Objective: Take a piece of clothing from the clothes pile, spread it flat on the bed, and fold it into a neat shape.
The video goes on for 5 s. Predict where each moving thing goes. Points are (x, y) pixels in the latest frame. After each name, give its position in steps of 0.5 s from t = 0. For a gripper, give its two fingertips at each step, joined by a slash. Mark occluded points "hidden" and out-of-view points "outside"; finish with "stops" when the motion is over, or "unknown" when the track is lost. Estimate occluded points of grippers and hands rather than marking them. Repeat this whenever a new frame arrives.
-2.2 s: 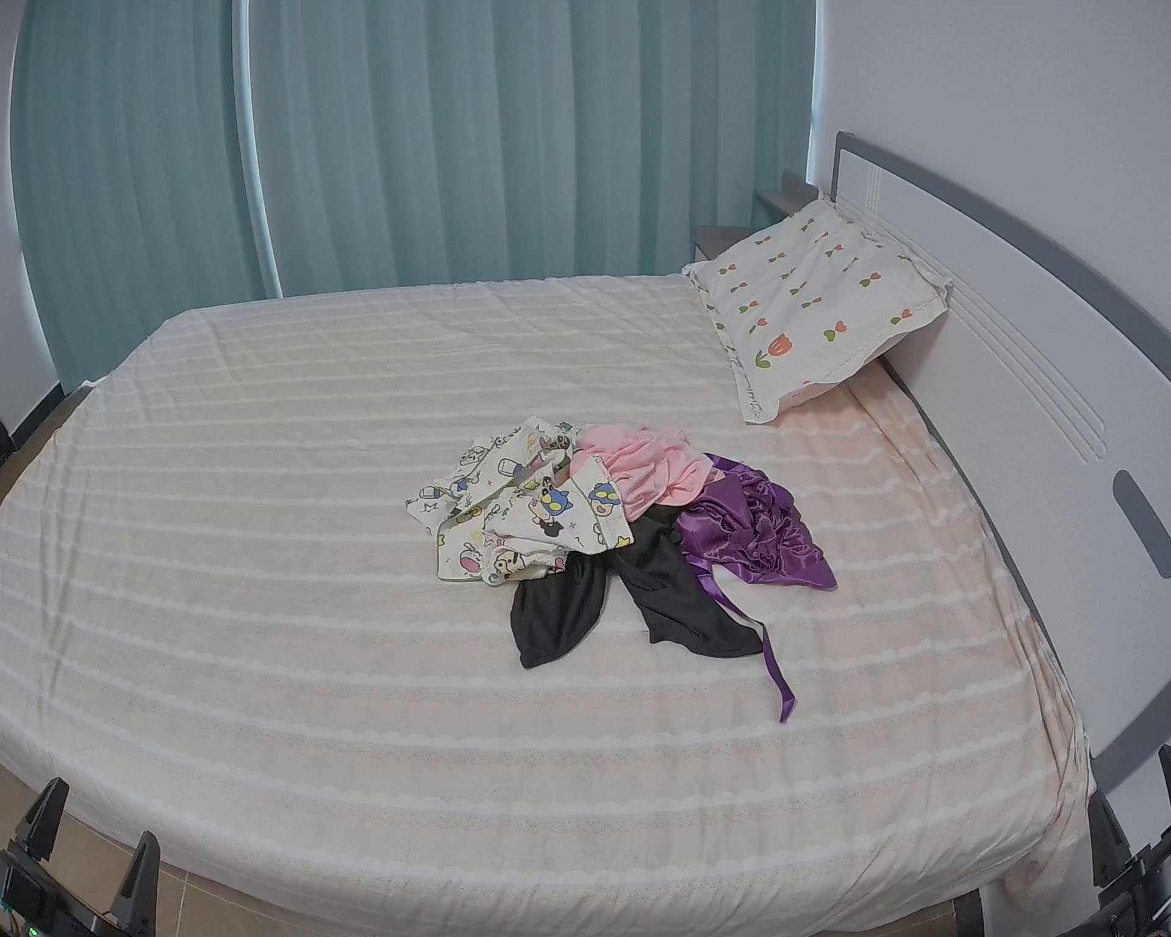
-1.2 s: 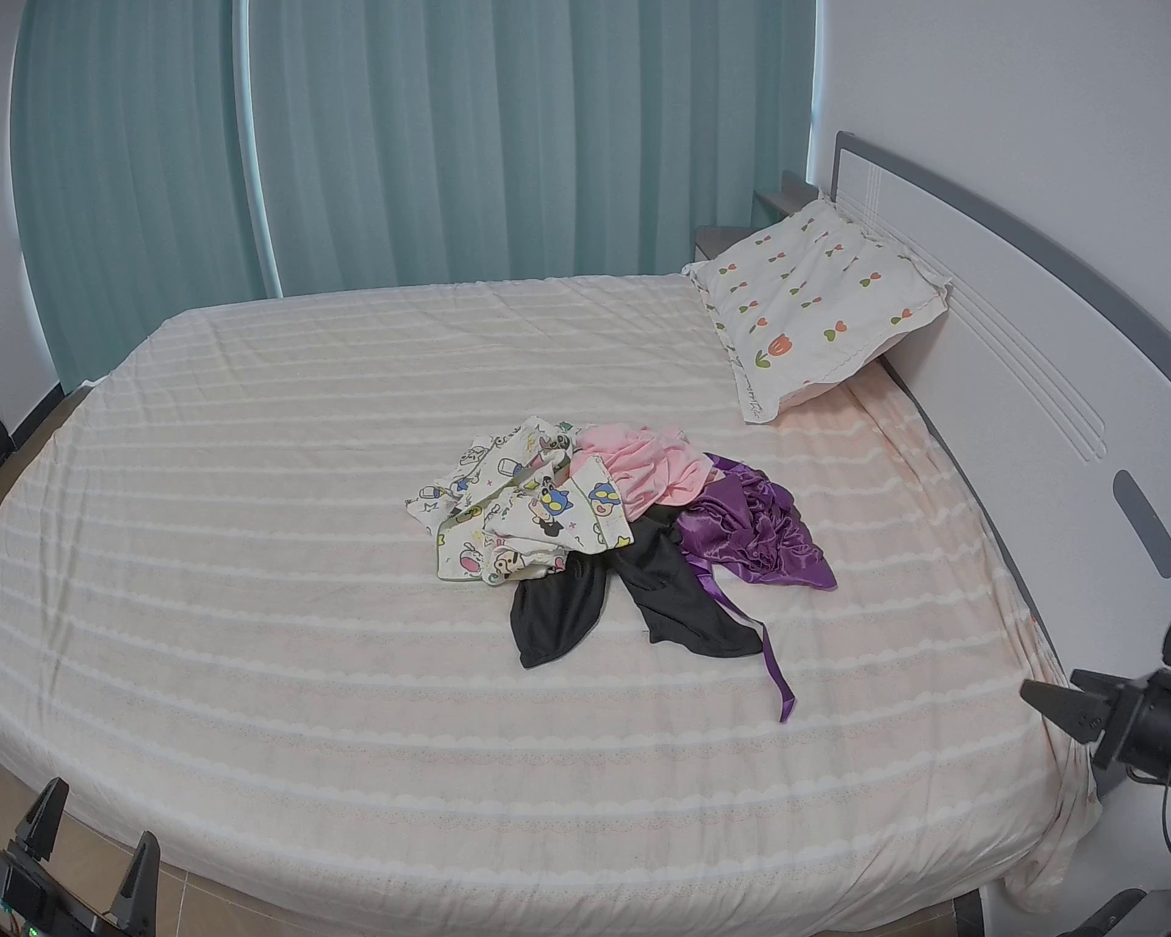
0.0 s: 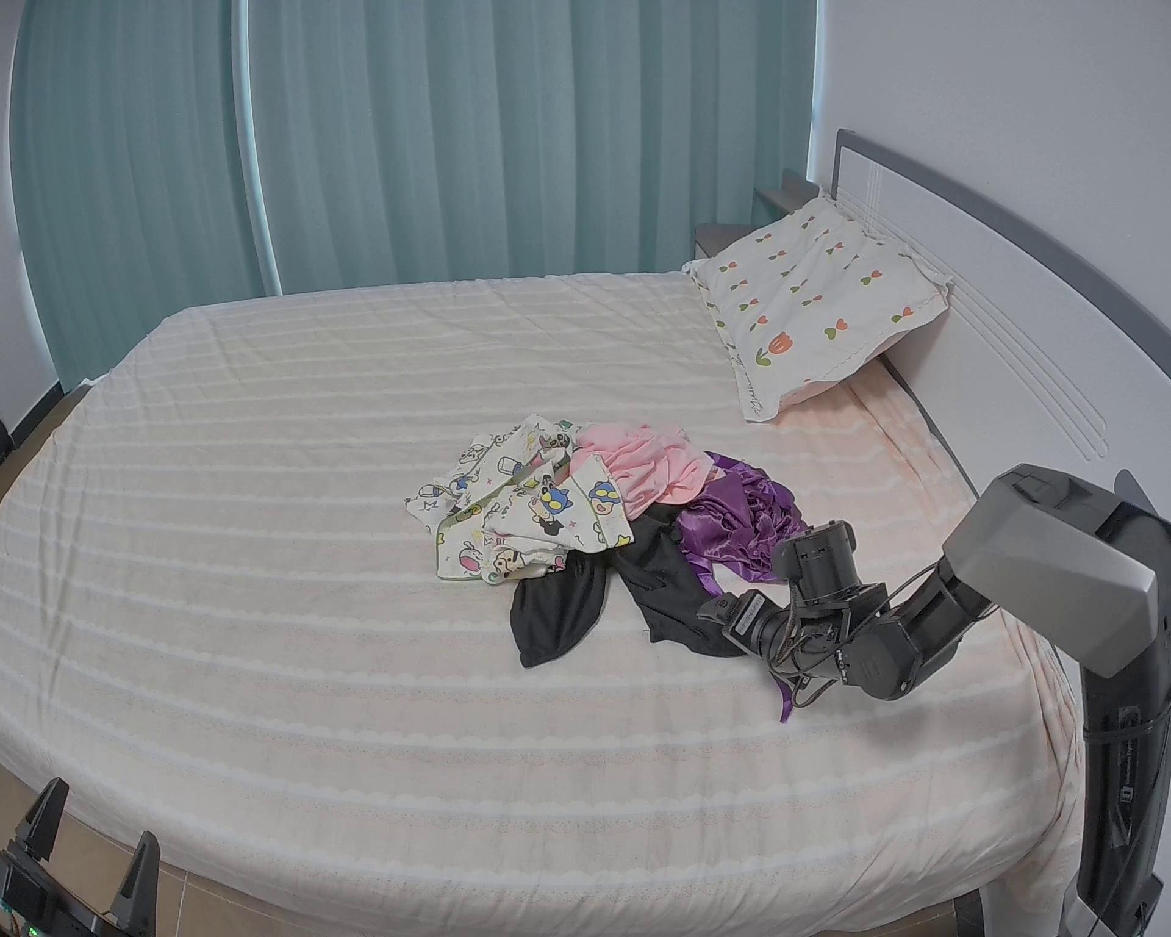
black T-shirt: (626, 578) (626, 578) (624, 580) (634, 586) (646, 595) (651, 600) stops
robot's left gripper: (63, 782)/(148, 833) (63, 782)/(148, 833) (63, 782)/(148, 833) (63, 782)/(148, 833) (64, 779)/(155, 839) (19, 728)/(92, 785) (154, 702)/(234, 759) (322, 705)/(407, 711) (454, 657)/(532, 629) (500, 640)/(570, 609) (518, 642)/(577, 615)
robot's right gripper: (706, 610)/(766, 658) (695, 612)/(754, 656) (688, 612)/(707, 625) (718, 652)/(723, 655) (759, 663)/(763, 667) (766, 650)/(769, 655) (767, 655)/(770, 660) stops

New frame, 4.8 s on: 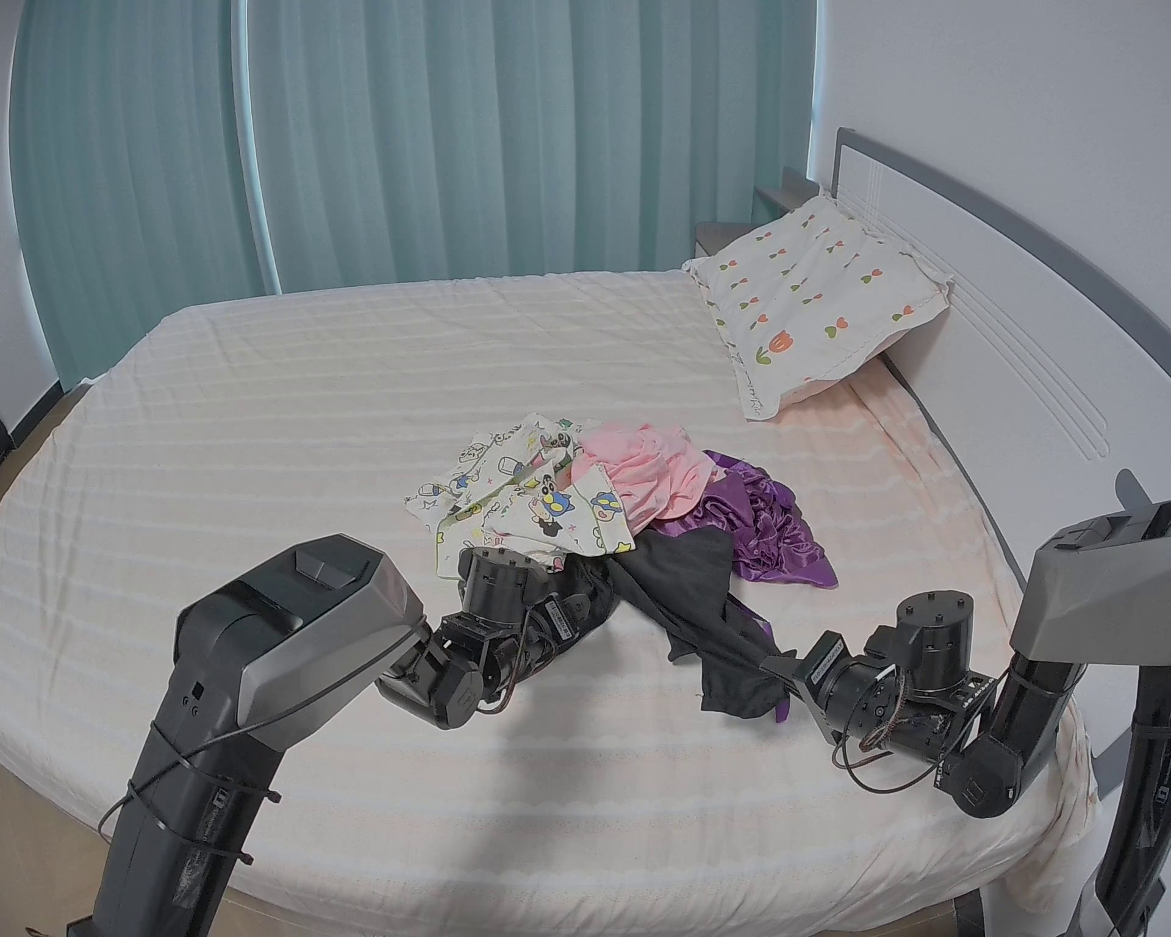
black T-shirt: (653, 604) (654, 607) (663, 620) (670, 611) (648, 641) (637, 669) (624, 654) (636, 650) (657, 654) (677, 659) (683, 668)
robot's left gripper: (514, 633)/(581, 600) (531, 642)/(536, 640) (512, 564)/(517, 560) (432, 452)/(437, 445) (417, 527)/(421, 521) (418, 601)/(423, 596) (414, 595)/(419, 589) (408, 585)/(413, 580) (399, 573)/(403, 567) stops
robot's right gripper: (767, 662)/(769, 667) (768, 663)/(770, 668) (775, 622)/(777, 626) (895, 402)/(894, 408) (857, 462)/(857, 468) (840, 520)/(841, 525) (840, 521)/(841, 526) (846, 515)/(847, 520) (849, 509)/(850, 515) stops

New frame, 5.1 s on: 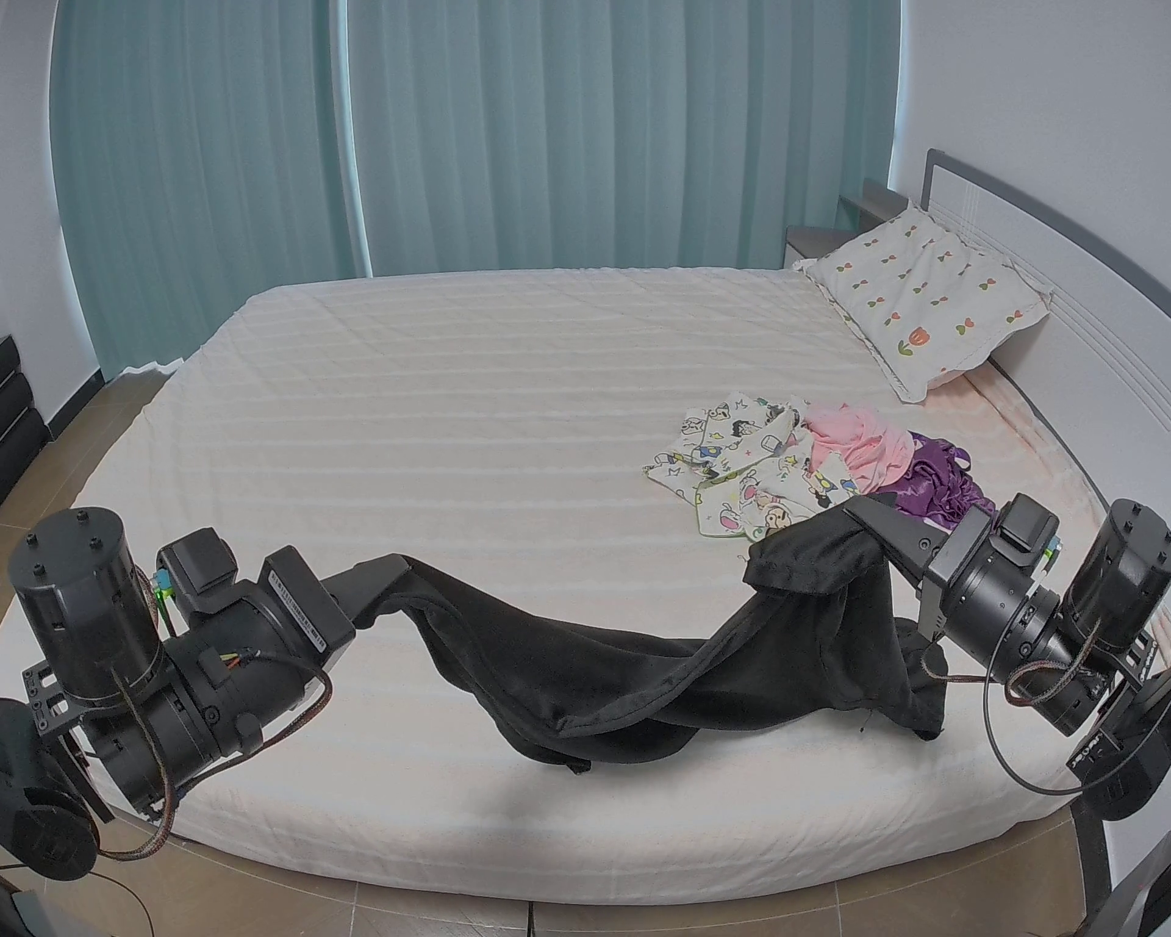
black T-shirt: (684, 670) (686, 673) (689, 677) (688, 671) (687, 647) (692, 617) (698, 588) (695, 610) (690, 651) (686, 691) (684, 726)
robot's left gripper: (395, 569)/(399, 563) (396, 572)/(401, 566) (398, 574)/(403, 569) (411, 597)/(416, 592) (370, 578)/(374, 572) (260, 430)/(261, 422) (303, 427)/(306, 419) (373, 442)/(378, 436) (409, 456)/(413, 451) (436, 511)/(448, 500) (405, 551)/(460, 498)
robot's right gripper: (854, 503)/(855, 509) (854, 504)/(855, 510) (862, 500)/(862, 506) (866, 505)/(867, 510) (958, 542)/(958, 548) (1162, 210)/(1159, 221) (986, 204)/(986, 213) (898, 270)/(900, 277) (869, 309)/(870, 315) (832, 392)/(834, 397) (832, 432)/(865, 494)

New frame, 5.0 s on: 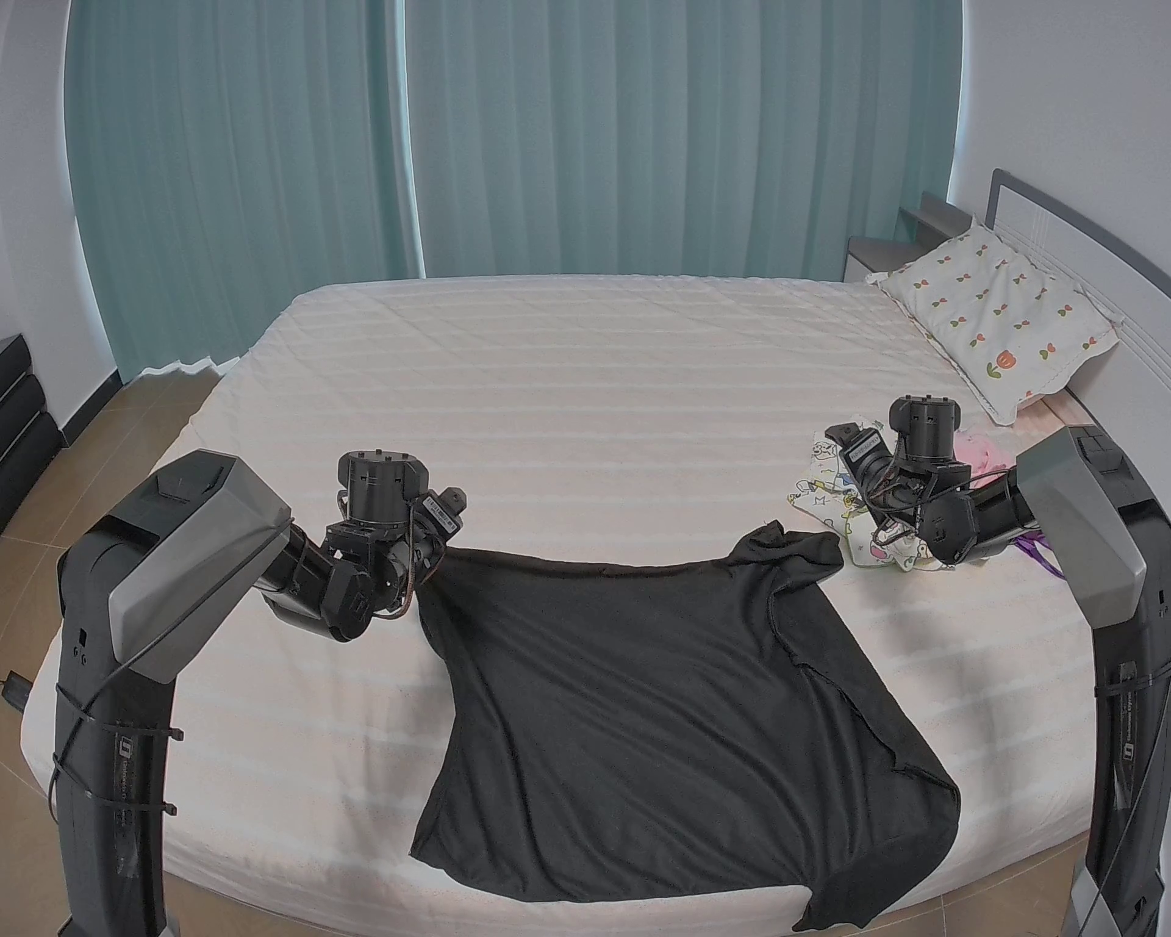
black T-shirt: (684, 728) (684, 728) (684, 728) (684, 728) (685, 728) (689, 727) (697, 724) (699, 723) (698, 710) (697, 688) (692, 684)
robot's left gripper: (403, 550)/(459, 498) (374, 549)/(431, 499) (377, 659)/(433, 597) (401, 688)/(451, 617) (404, 693)/(454, 623) (406, 703)/(457, 635) (407, 718)/(459, 652) (406, 730)/(458, 666) (409, 752)/(465, 691) (415, 792)/(478, 739) (406, 786)/(482, 752)
robot's right gripper: (833, 434)/(866, 495) (838, 536)/(882, 586) (808, 600)/(869, 628) (761, 634)/(830, 639) (797, 641)/(804, 642) (862, 601)/(865, 602) (917, 564)/(920, 566) (904, 550)/(946, 582) (931, 586)/(971, 636) (938, 604)/(961, 670) (934, 623)/(957, 689)

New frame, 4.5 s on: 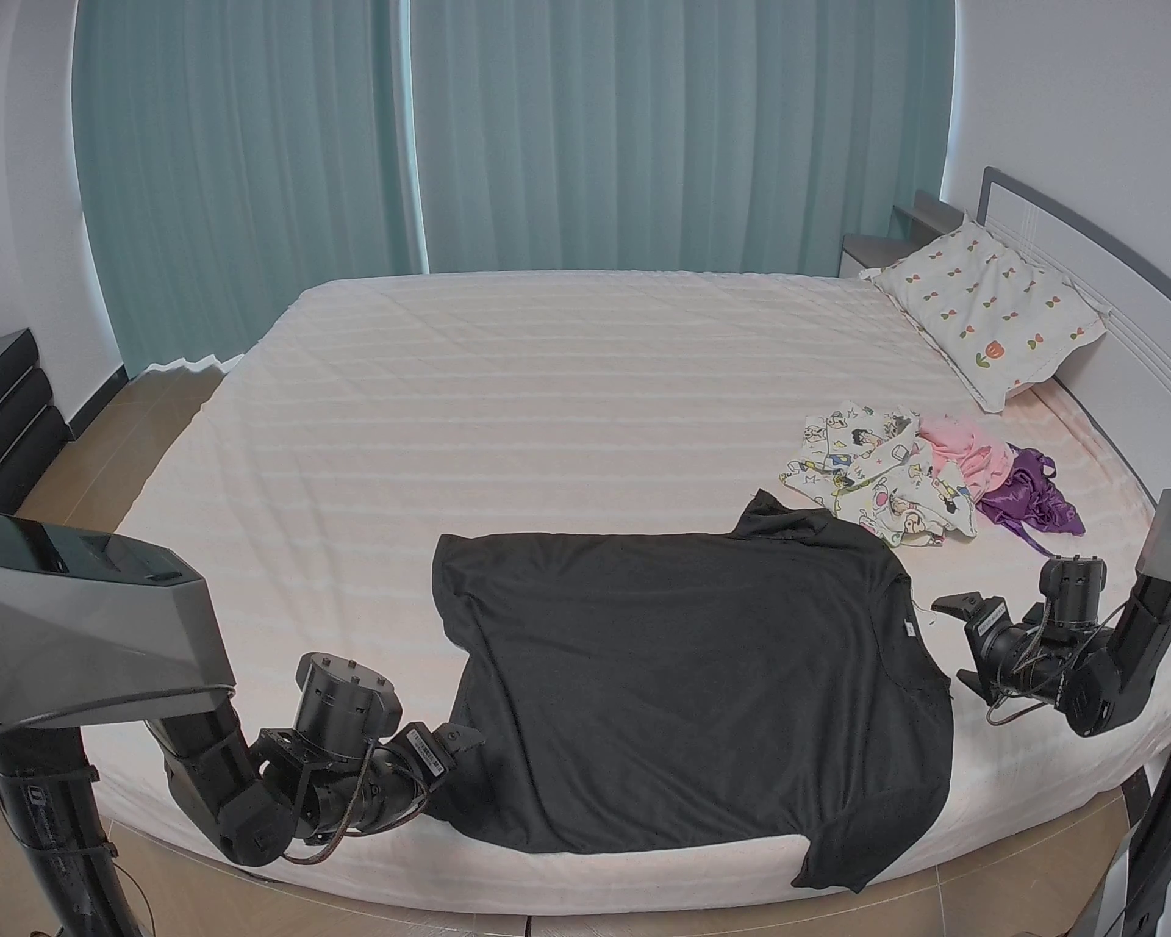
black T-shirt: (697, 688) (692, 684) (687, 680) (682, 675) (682, 691) (681, 707) (682, 735) (670, 757) (639, 759) stops
robot's left gripper: (415, 792)/(478, 739) (406, 786)/(482, 752) (416, 791)/(426, 789) (379, 830)/(385, 829) (365, 807)/(451, 786) (384, 752)/(458, 705) (390, 752)/(463, 704) (393, 757)/(467, 710) (364, 696)/(430, 645) (371, 639)/(433, 598) (372, 609)/(431, 576)
robot's right gripper: (938, 604)/(961, 670) (934, 623)/(957, 689) (934, 621)/(958, 686) (935, 621)/(958, 686) (933, 628)/(958, 691) (925, 631)/(953, 694) (924, 631)/(951, 693) (920, 633)/(949, 695) (911, 641)/(941, 702) (897, 648)/(930, 707) (892, 654)/(926, 712)

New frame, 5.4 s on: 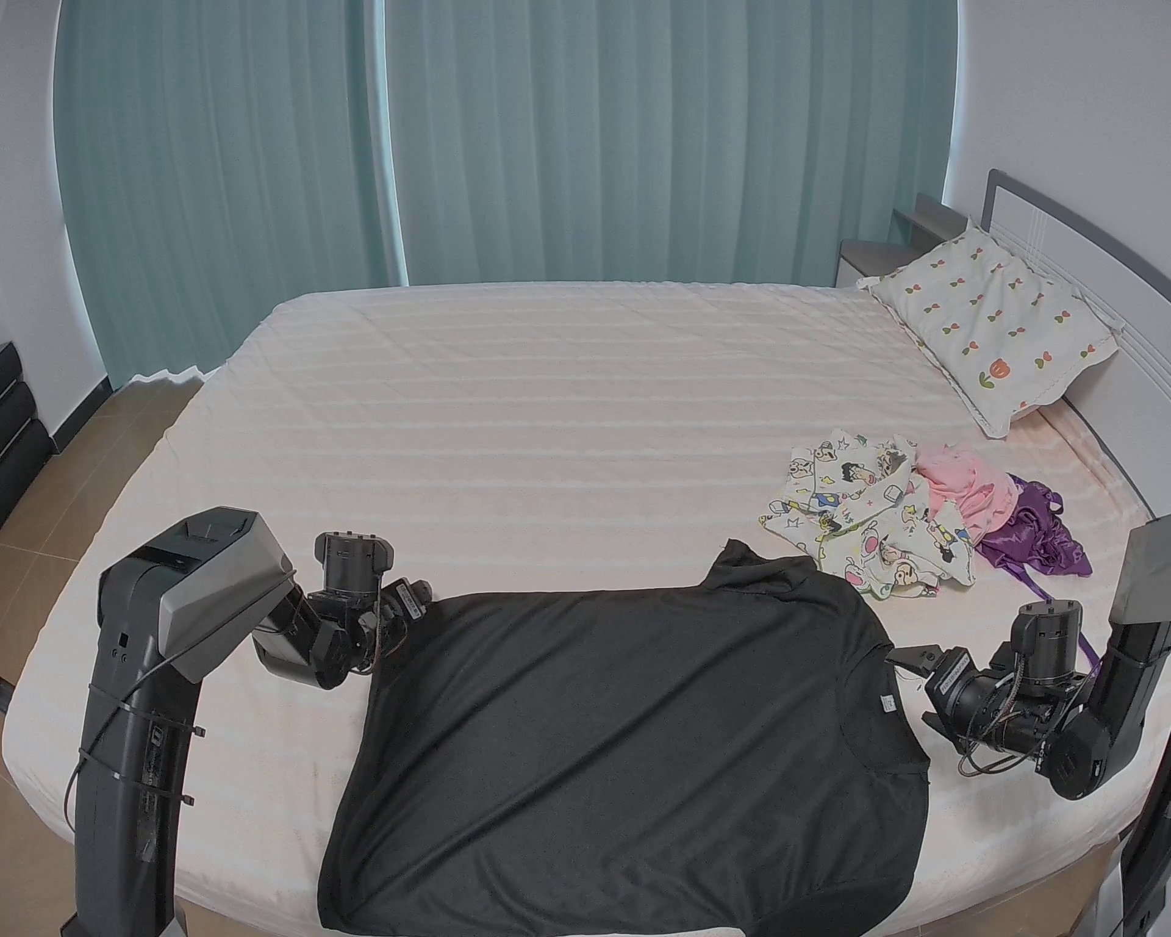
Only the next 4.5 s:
black T-shirt: (639, 759) (633, 759) (628, 762) (626, 763) (626, 767) (627, 775) (627, 784) stops
robot's left gripper: (367, 622)/(426, 590) (369, 591)/(373, 589) (346, 568)/(350, 566) (305, 580)/(361, 541) (309, 650)/(361, 590) (330, 703)/(376, 634) (332, 724)/(376, 653) (335, 735)/(376, 663) stops
robot's right gripper: (892, 655)/(925, 713) (892, 655)/(925, 714) (891, 657)/(925, 715) (893, 640)/(925, 699) (859, 585)/(898, 642) (810, 549)/(860, 593) (761, 551)/(818, 575) (750, 584)/(793, 591) (821, 606)/(825, 606) (782, 579)/(839, 589)

